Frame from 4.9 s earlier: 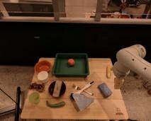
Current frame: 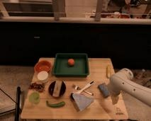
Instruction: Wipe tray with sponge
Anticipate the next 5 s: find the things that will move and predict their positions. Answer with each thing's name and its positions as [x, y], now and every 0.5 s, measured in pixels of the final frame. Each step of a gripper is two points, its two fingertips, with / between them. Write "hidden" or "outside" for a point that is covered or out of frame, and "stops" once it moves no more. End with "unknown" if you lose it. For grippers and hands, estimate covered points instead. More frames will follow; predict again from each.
blue sponge: [105, 90] [105, 90] [105, 90] [105, 90] [105, 90] [105, 90] [105, 90] [105, 90] [106, 89] [108, 86] [109, 82]
robot's right gripper: [114, 102]/[105, 86] [112, 103]/[105, 87] [111, 101]/[106, 85] [109, 99]/[108, 83] [106, 98]/[109, 83] [104, 98]/[108, 84] [103, 95]/[108, 83] [105, 91]/[107, 87] [107, 90]/[108, 88] [107, 87]/[107, 85] [110, 83]/[110, 81]

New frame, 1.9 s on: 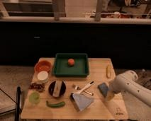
blue sponge: [105, 90] [105, 90] [105, 90] [105, 90] [106, 90] [107, 86] [109, 83] [107, 81] [104, 79] [101, 78] [98, 76]
robot's right gripper: [107, 98]/[109, 83] [104, 98]/[108, 84] [103, 96]/[108, 83] [104, 92]/[107, 86] [107, 90]/[108, 88] [107, 87]/[107, 85] [110, 84]/[110, 82] [104, 80]/[104, 78] [102, 77]/[101, 75] [96, 74]/[96, 72] [92, 71]/[92, 69]

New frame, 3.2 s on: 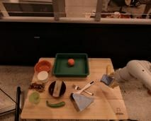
blue sponge: [109, 81] [106, 80] [103, 79] [100, 77] [97, 76] [94, 75] [91, 73] [88, 72] [85, 70] [81, 69] [78, 68]
robot's right gripper: [110, 82]/[110, 80] [103, 79]/[103, 77] [98, 76]/[98, 74] [95, 73]/[95, 71] [92, 70]/[92, 68] [89, 67]/[89, 66] [88, 66]/[88, 64] [86, 65]/[86, 63] [85, 66]/[84, 64] [82, 67]/[82, 65] [80, 68]/[80, 67]

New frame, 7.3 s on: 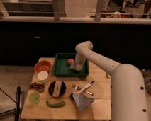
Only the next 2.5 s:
blue sponge: [75, 67] [75, 67] [75, 67] [76, 68] [75, 69] [75, 70]
robot's right gripper: [77, 67]/[77, 66] [77, 67]/[77, 66] [77, 67]/[76, 66] [77, 68]/[77, 66] [77, 68]/[76, 67] [75, 71]/[74, 70]

